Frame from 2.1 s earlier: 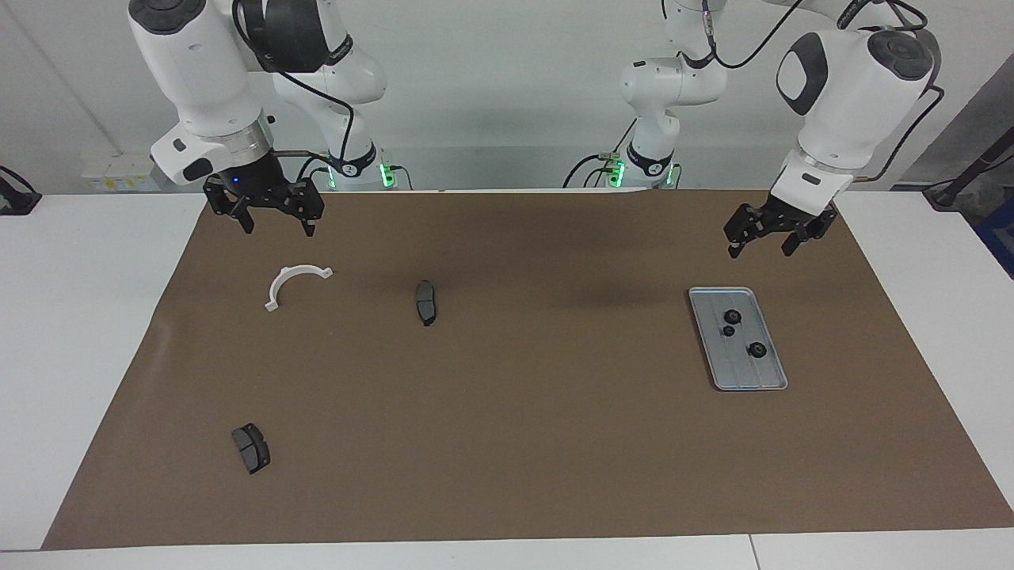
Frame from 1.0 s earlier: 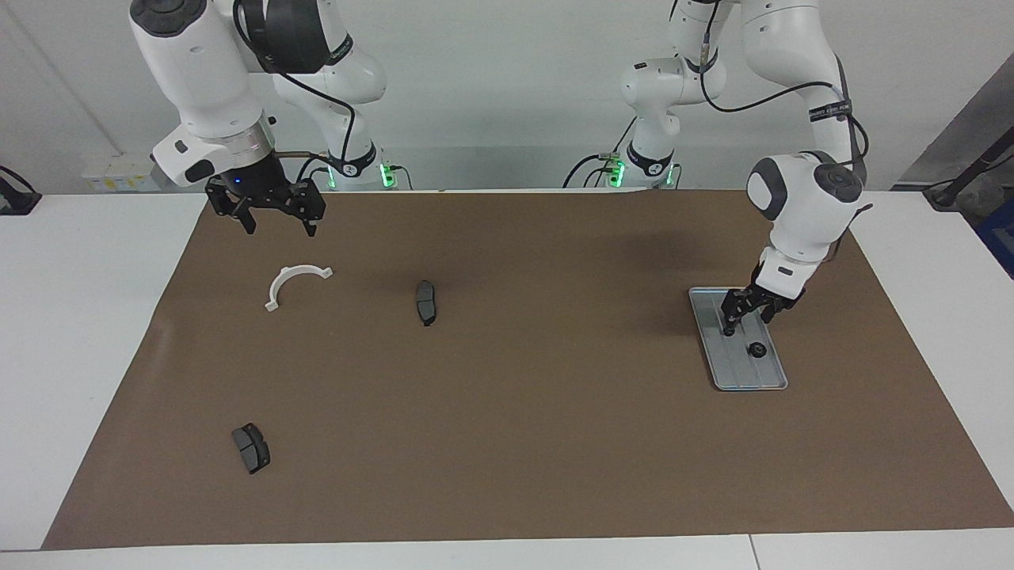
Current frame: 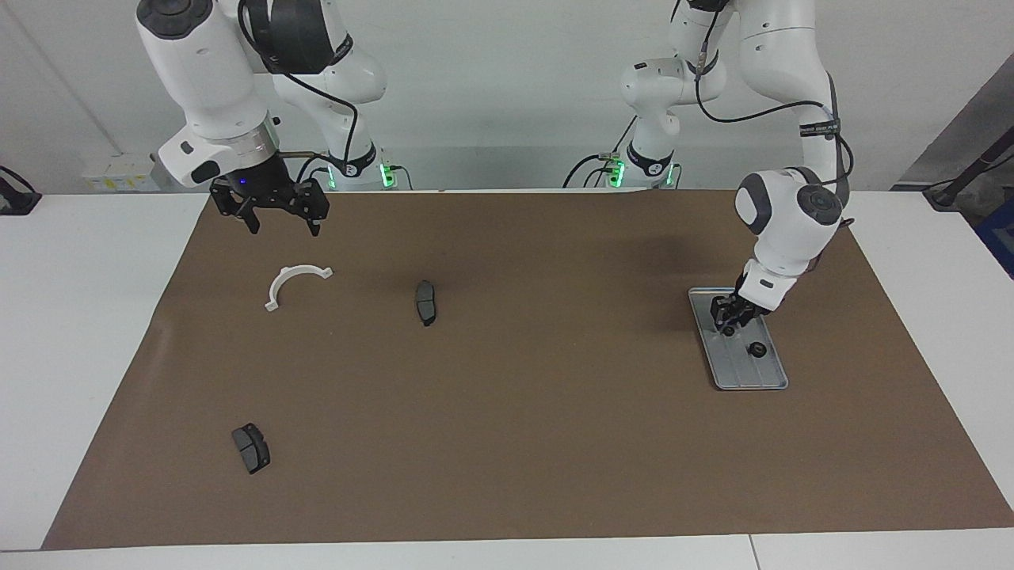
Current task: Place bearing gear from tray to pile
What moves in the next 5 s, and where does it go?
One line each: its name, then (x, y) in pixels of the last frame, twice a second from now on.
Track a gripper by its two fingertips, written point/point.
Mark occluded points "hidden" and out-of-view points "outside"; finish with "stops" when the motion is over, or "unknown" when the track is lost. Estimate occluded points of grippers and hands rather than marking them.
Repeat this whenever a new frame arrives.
small black bearing gear: (727, 331) (727, 331) (727, 331) (726, 333) (684, 333) (612, 328) (556, 322) (543, 329) stops
robot's left gripper: (721, 329)/(744, 325) (725, 331)/(742, 328) (725, 336)/(739, 334) (727, 337)/(737, 335) (721, 347)/(731, 345) (618, 339)/(628, 336) (552, 326)/(563, 324) (529, 323)/(555, 319) (588, 345)/(614, 335) (686, 348)/(712, 339) (730, 331)/(755, 323)
robot's right gripper: (257, 229)/(313, 231) (257, 230)/(313, 233) (257, 231)/(313, 233) (257, 231)/(314, 233) (258, 231)/(314, 234) (258, 232)/(314, 234) (258, 232)/(314, 234) (257, 234)/(313, 236) (269, 246)/(325, 248) (378, 274)/(431, 277) (455, 305)/(504, 308)

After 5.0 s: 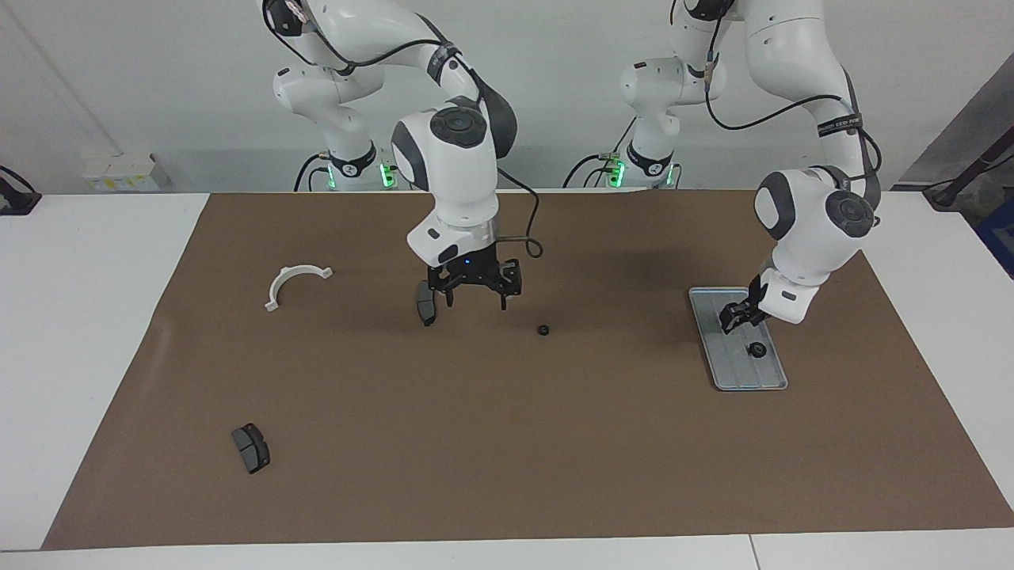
small black bearing gear: (543, 329) (543, 329) (543, 329) (543, 329) (543, 330) (527, 341) (441, 348) (361, 338) (308, 346) (283, 352) (287, 355)
black bearing gear: (729, 317) (729, 317) (729, 317) (729, 317) (735, 326) (675, 335) (583, 328) (545, 331) stops
robot's left gripper: (729, 332)/(754, 324) (725, 328)/(748, 321) (726, 325)/(745, 318) (726, 322)/(739, 318) (737, 332)/(751, 328) (678, 341)/(691, 336) (578, 333)/(592, 328) (530, 323)/(556, 317) (564, 340)/(590, 331) (674, 360)/(697, 346) (761, 354)/(785, 344)
robot's right gripper: (452, 304)/(501, 307) (500, 317)/(546, 320) (520, 336)/(561, 338) (529, 332)/(563, 333) (539, 331)/(551, 331) (524, 342)/(534, 342) (435, 349)/(446, 350) (354, 338)/(365, 338) (282, 344)/(294, 344) (276, 354)/(290, 353) (270, 353)/(316, 350)

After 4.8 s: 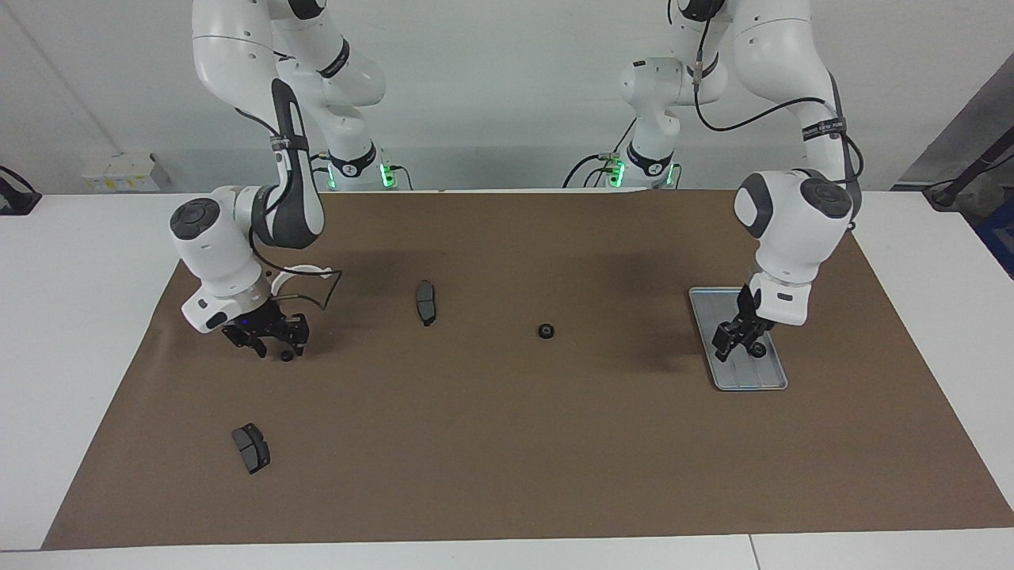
black bearing gear: (545, 331) (545, 331) (545, 331) (545, 331) (545, 331) (545, 331) (545, 331) (541, 334) (500, 342) (430, 341) (366, 335)
black bearing gear: (756, 350) (756, 350) (756, 350) (754, 350) (753, 350) (756, 352) (741, 359) (686, 365) (605, 353) (546, 341) (542, 342)
robot's left gripper: (724, 359)/(748, 347) (770, 352)/(794, 343) (760, 359)/(782, 350) (754, 358)/(772, 352) (756, 358)/(769, 354) (757, 359)/(769, 354) (758, 368)/(772, 364) (692, 374)/(704, 368) (597, 363)/(610, 358) (536, 342)/(553, 338) (535, 342)/(568, 333)
robot's right gripper: (265, 355)/(297, 353) (320, 348)/(366, 346) (419, 329)/(466, 330) (493, 333)/(537, 337) (518, 341)/(560, 345) (526, 334)/(563, 336) (531, 334)/(559, 335) (535, 336)/(551, 337) (502, 352)/(518, 354) (419, 345)/(436, 346) (352, 336)/(369, 335)

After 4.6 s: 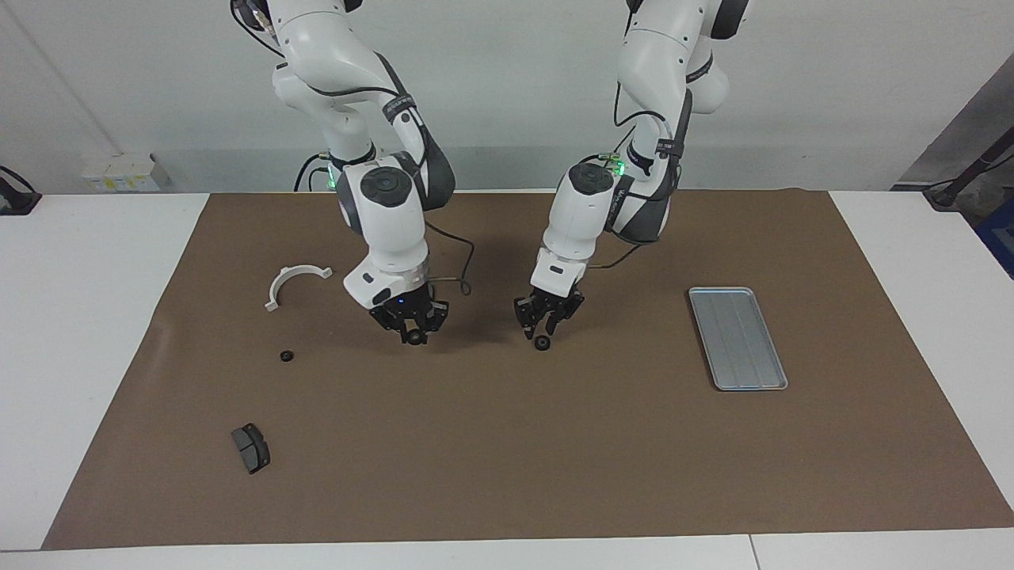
black bearing gear: (415, 337) (351, 334) (327, 330) stops
black bearing gear: (542, 342) (542, 342) (542, 342) (542, 342) (542, 342) (542, 342) (542, 342) (542, 342) (542, 342) (523, 353) (498, 361)
robot's left gripper: (529, 339)/(548, 335) (557, 344)/(590, 332) (666, 334)/(698, 320) (744, 294)/(781, 283) (767, 246)/(808, 236) (776, 251)/(819, 245) (761, 252)/(804, 247) (761, 251)/(803, 246) (774, 254)/(815, 248) (769, 275)/(811, 271) (758, 272)/(810, 267)
robot's right gripper: (405, 341)/(422, 341) (342, 338)/(358, 336) (317, 335)/(333, 333) (310, 334)/(353, 329) (376, 330)/(422, 326) (454, 329)/(496, 329) (506, 340)/(543, 344) (522, 346)/(554, 350) (531, 349)/(553, 351) (521, 356)/(537, 358) (436, 371)/(453, 373)

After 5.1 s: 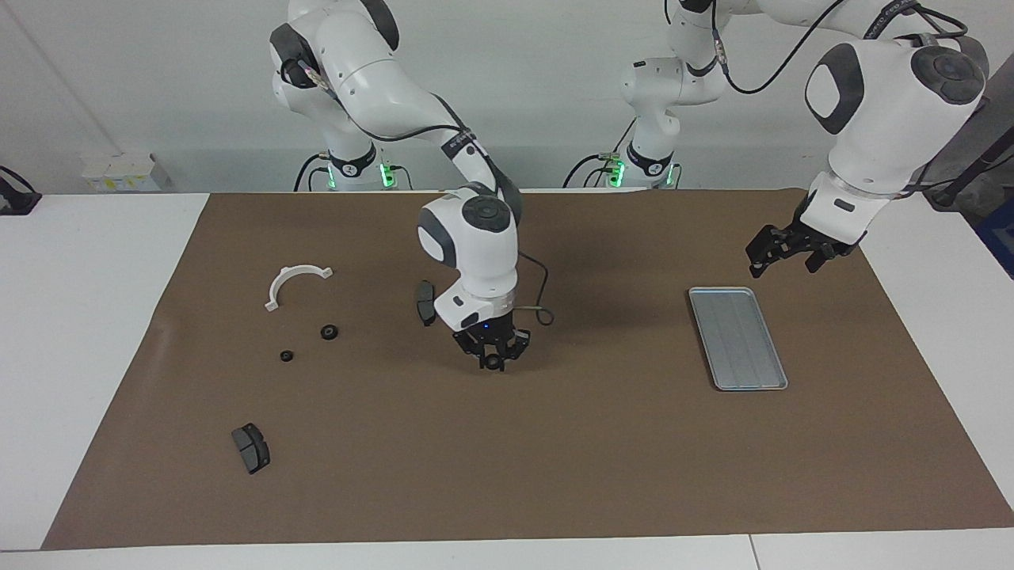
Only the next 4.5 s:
black bearing gear: (493, 363) (333, 383) (325, 390) (318, 396) stops
robot's right gripper: (410, 372)/(428, 374) (324, 389)/(342, 389) (286, 401)/(327, 399) (272, 377)/(325, 376) (273, 302)/(329, 304) (252, 258)/(313, 262) (247, 251)/(307, 254) (240, 221)/(302, 225) (241, 217)/(301, 222) (249, 219)/(308, 222)

